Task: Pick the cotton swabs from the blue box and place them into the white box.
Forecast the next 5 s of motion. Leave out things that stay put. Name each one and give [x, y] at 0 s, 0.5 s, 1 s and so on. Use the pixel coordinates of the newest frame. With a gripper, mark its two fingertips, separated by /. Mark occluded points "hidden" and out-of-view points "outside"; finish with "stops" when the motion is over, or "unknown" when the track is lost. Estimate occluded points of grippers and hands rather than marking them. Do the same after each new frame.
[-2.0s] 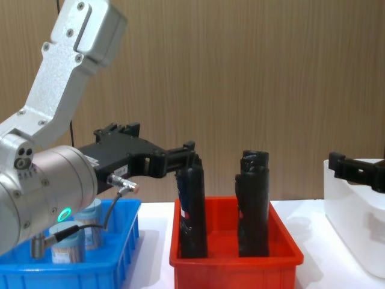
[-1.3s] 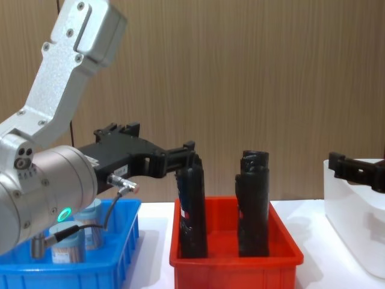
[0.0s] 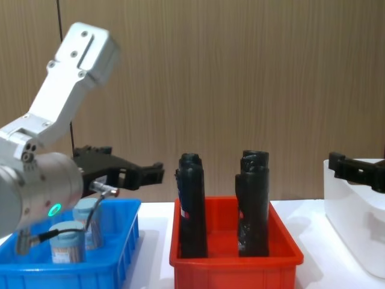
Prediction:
cotton swab jar with blue lid: [68, 247] [68, 247] [68, 247] [68, 247] [68, 247] [68, 247] [68, 247] [69, 247] [69, 247] [73, 230] [101, 175]
left gripper: [161, 172]/[109, 154] [132, 189]/[80, 177] [104, 205]/[51, 200] [91, 219]/[40, 216] [87, 223]/[36, 222] [85, 226]/[35, 225] [88, 230]/[42, 228] [89, 233]/[51, 229] [86, 233]/[58, 229] [90, 213]/[61, 208] [116, 158]/[87, 153]

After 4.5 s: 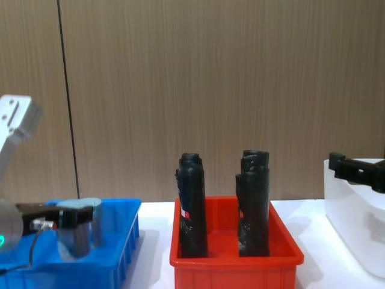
cotton swab jar with blue lid: [73, 230] [101, 175] [148, 151] [193, 140] [223, 140] [237, 136] [249, 125] [257, 115] [260, 112] stops
left gripper: [90, 213]/[61, 208] [116, 158]/[87, 153] [162, 132]/[137, 128] [207, 119]/[185, 117] [238, 117]/[218, 115] [253, 113]/[233, 111] [266, 101]/[245, 99] [276, 90]/[254, 89] [279, 86]/[257, 86] stops
right gripper: [332, 162]/[384, 152] [332, 162]/[384, 152] [332, 162]/[384, 152] [332, 162]/[384, 152] [332, 162]/[384, 152] [332, 162]/[384, 152] [332, 162]/[384, 152] [331, 162]/[384, 152] [328, 159]/[382, 148] [307, 145]/[359, 132] [279, 134]/[328, 118]

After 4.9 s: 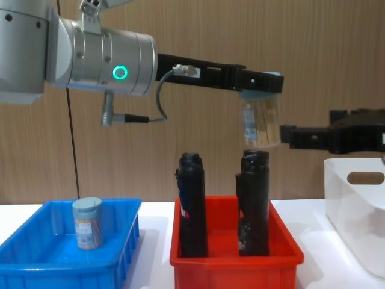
cotton swab jar with blue lid: [262, 111] [262, 111] [262, 111] [262, 111] [262, 111] [263, 108] [261, 107] [265, 124] [267, 123] [288, 128] [320, 138]
left gripper: [280, 84]/[259, 84] [280, 84]/[259, 84] [280, 84]/[259, 84] [280, 84]/[259, 84] [280, 84]/[259, 84] [280, 84]/[259, 83] [279, 82]/[257, 81] [285, 85]/[244, 81] stops
right gripper: [284, 134]/[333, 118] [262, 134]/[307, 117] [249, 134]/[293, 117] [248, 133]/[291, 119] [247, 132]/[286, 121] [245, 129]/[273, 120] [242, 126]/[269, 119] [241, 119]/[268, 112] [243, 117]/[270, 111] [264, 123]/[291, 116] [297, 133]/[323, 127]

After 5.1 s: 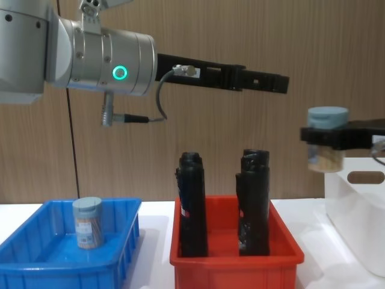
cotton swab jar with blue lid: [327, 140] [352, 149] [377, 158] hidden hidden hidden hidden hidden hidden hidden hidden
left gripper: [285, 85]/[243, 80] [285, 85]/[243, 80] [285, 85]/[243, 80] [285, 85]/[243, 80] [285, 85]/[243, 80] [285, 85]/[243, 80] [285, 85]/[243, 80] [285, 85]/[243, 80] [285, 87]/[242, 82] [263, 111]/[219, 103] [238, 131]/[191, 115]
right gripper: [304, 135]/[329, 129] [331, 144]/[356, 138] [359, 154]/[382, 148] [362, 168]/[384, 161] [363, 174]/[384, 168] [365, 168]/[384, 161] [371, 146]/[384, 139] [378, 122]/[384, 114] [380, 114]/[384, 107] [366, 131]/[384, 122] [348, 148]/[384, 139]

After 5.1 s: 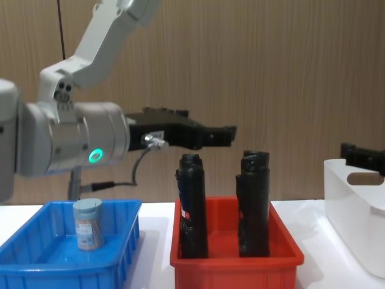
left gripper: [233, 135]/[185, 117] [209, 147]/[157, 126] [196, 152]/[140, 130] [192, 153]/[136, 131] stops
right gripper: [344, 152]/[384, 142] [332, 162]/[384, 152] [332, 162]/[384, 152] [332, 162]/[384, 152] [329, 162]/[383, 152] [321, 164]/[375, 153] [299, 169]/[344, 159] [282, 174]/[318, 166] [271, 178]/[302, 173] [262, 181]/[290, 176] [255, 184]/[281, 177]

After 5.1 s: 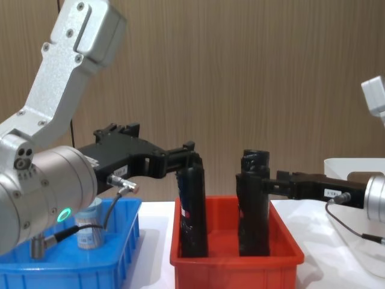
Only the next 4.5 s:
black trash bag roll: [253, 222] [253, 222] [253, 222] [253, 221] [253, 217] [256, 191] [272, 144] [305, 103] [356, 88] hidden
right gripper: [254, 184]/[280, 178] [249, 185]/[273, 178] [244, 186]/[267, 179] [242, 187]/[260, 180] [242, 183]/[255, 176] [245, 160]/[259, 153] [263, 114]/[276, 110] [297, 72]/[309, 70] [346, 57]/[358, 56] outside

